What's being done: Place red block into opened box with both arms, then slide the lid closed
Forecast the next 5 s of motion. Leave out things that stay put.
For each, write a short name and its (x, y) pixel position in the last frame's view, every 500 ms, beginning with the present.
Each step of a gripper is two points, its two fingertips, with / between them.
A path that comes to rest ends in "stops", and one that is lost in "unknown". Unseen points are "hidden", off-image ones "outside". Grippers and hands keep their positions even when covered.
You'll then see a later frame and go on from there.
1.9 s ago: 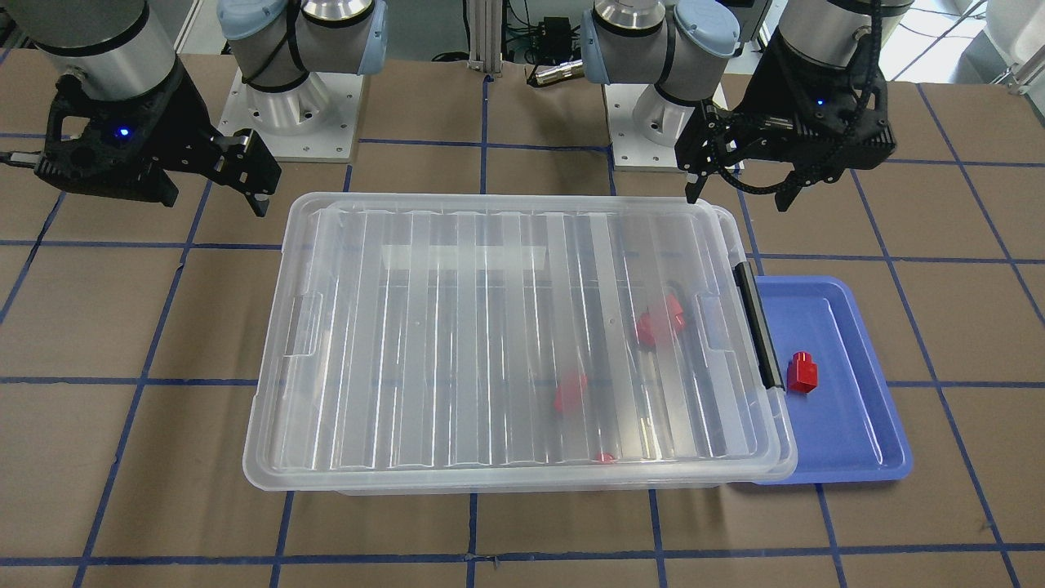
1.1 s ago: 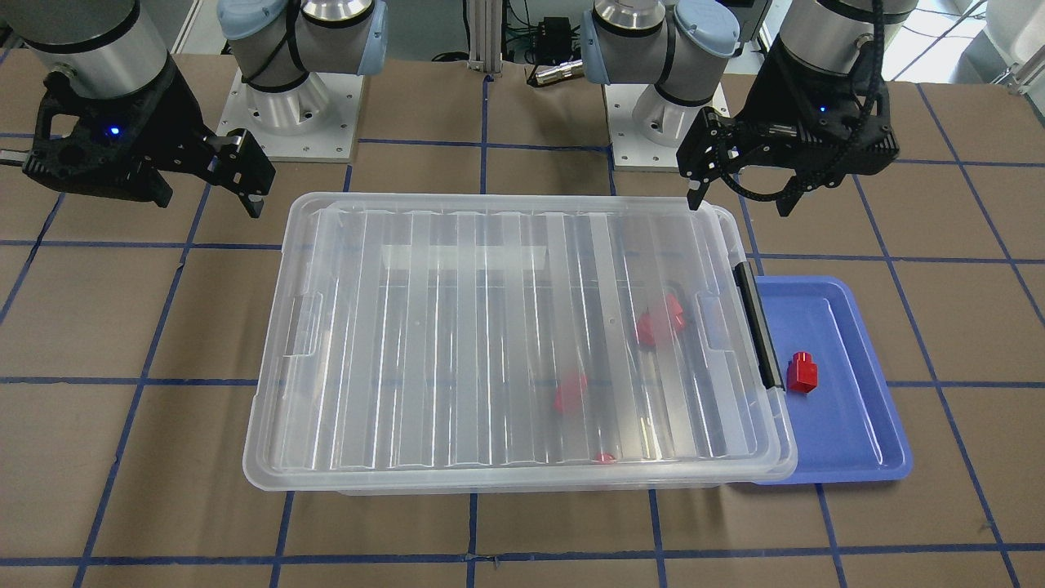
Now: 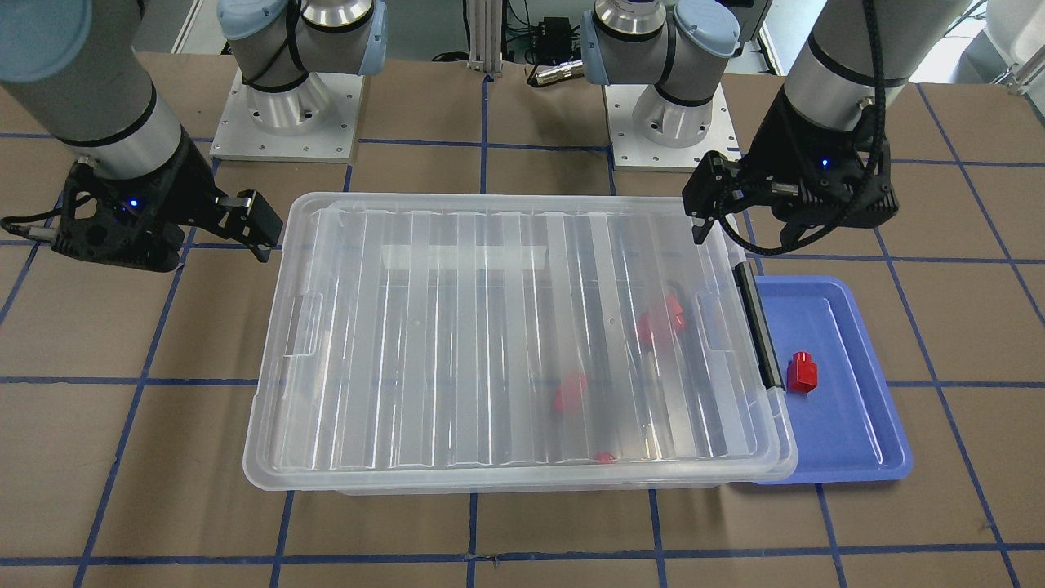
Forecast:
red block: (802, 372) (802, 372) (802, 372) (802, 372) (802, 372) (802, 372) (805, 375) (808, 377) (817, 378) (844, 375) (847, 364)
clear ribbed plastic lid: (513, 340) (513, 340) (513, 340) (513, 340) (508, 340) (470, 340) (445, 339) (420, 339) (394, 338) (366, 336) (353, 335)
robot's left gripper: (778, 245)/(699, 240) (802, 269)/(729, 269) (833, 310)/(764, 306) (844, 324)/(780, 317) (848, 337)/(786, 323) (843, 346)/(785, 332) (832, 360)/(777, 346) (827, 371)/(778, 359) (825, 383)/(803, 378) (854, 368)/(831, 362) (811, 340)/(786, 336)
robot's right gripper: (264, 253)/(184, 242) (268, 302)/(191, 291) (279, 333)/(205, 323) (283, 334)/(211, 325) (280, 337)/(208, 328) (246, 341)/(173, 330) (211, 341)/(136, 332) (177, 339)/(99, 333) (152, 337)/(71, 332) (131, 334)/(48, 332) (106, 330)/(23, 331)

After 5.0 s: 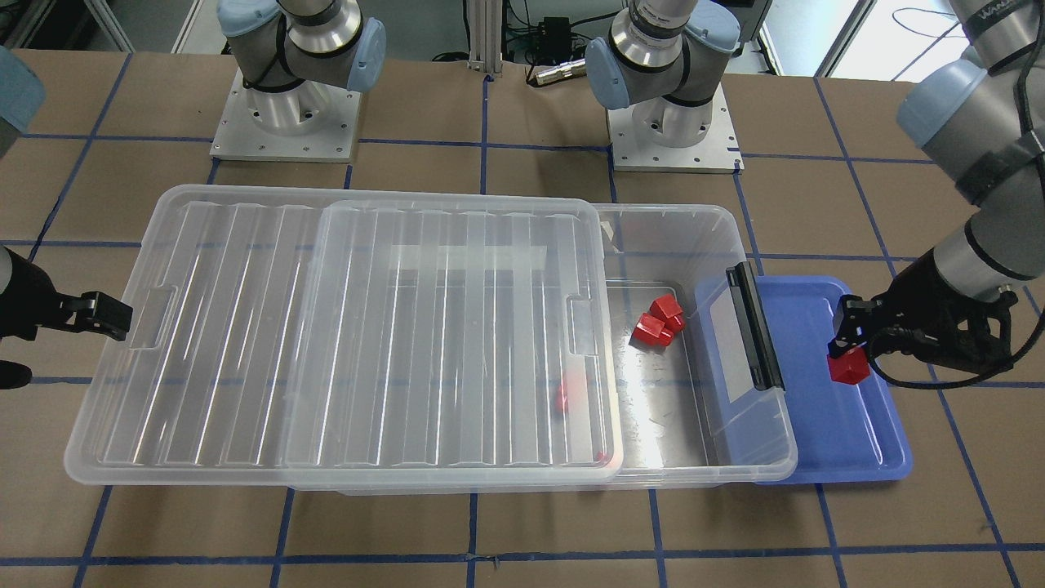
red block: (847, 364) (750, 345) (681, 335) (668, 343) (660, 349) (652, 356) (646, 362) (640, 368) stops
clear ribbed plastic lid: (353, 335) (338, 334) (326, 333) stops
robot's left gripper: (811, 340)/(786, 336) (719, 314)/(694, 314) (685, 324)/(661, 326) (672, 332)/(649, 334) (665, 339)/(643, 340) (658, 345)/(637, 346) (653, 358)/(632, 360) (683, 353)/(627, 358) (715, 306)/(648, 311) (737, 243)/(663, 245) (758, 199)/(680, 199)
robot's right gripper: (106, 330)/(23, 331) (95, 330)/(12, 331) (90, 331)/(6, 331) (83, 332)/outside (70, 326)/outside (47, 318)/outside (47, 313)/outside (63, 313)/outside (62, 295)/outside (52, 300)/outside (10, 339)/outside

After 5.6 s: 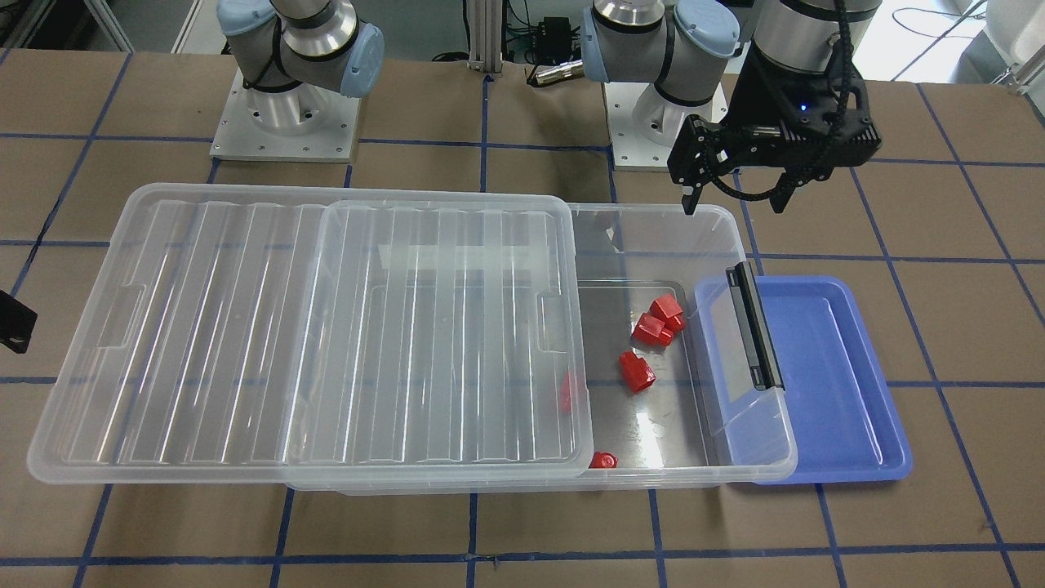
clear ribbed plastic lid: (322, 333) (322, 333) (331, 334) (358, 336) (409, 338) (471, 339) (497, 340) (509, 340) stops
robot's right gripper: (26, 345)/outside (52, 348)/outside (69, 336)/outside (94, 338)/(12, 333) (155, 347)/(77, 338) (218, 353)/(145, 339) (249, 354)/(177, 337) (254, 354)/(183, 338) (240, 348)/(163, 335) (225, 262)/(141, 248) (246, 223)/(162, 211)

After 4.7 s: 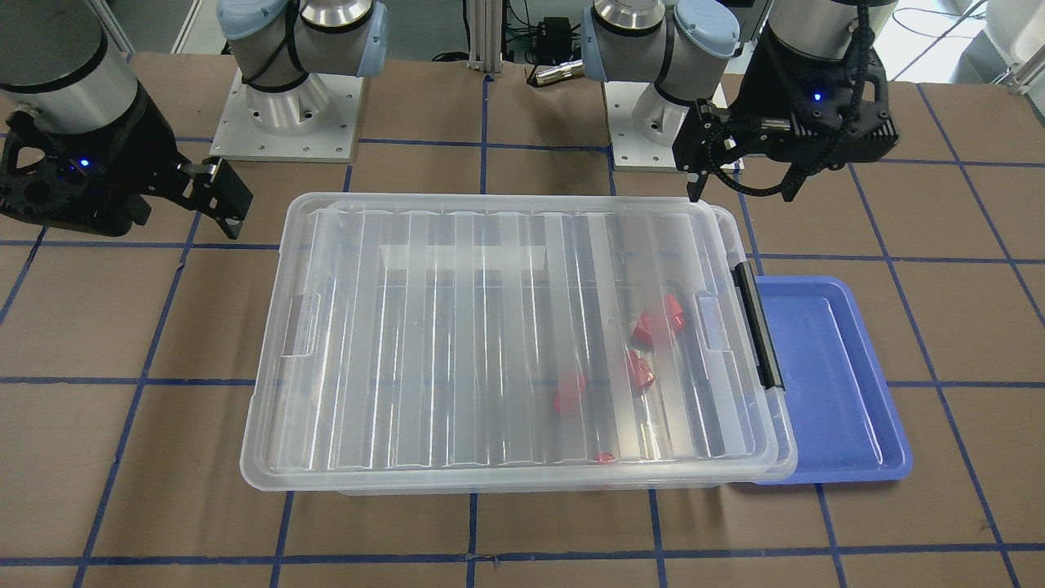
robot's right gripper: (234, 232)/(149, 219) (256, 222)/(173, 211) (257, 213)/(173, 202) stops

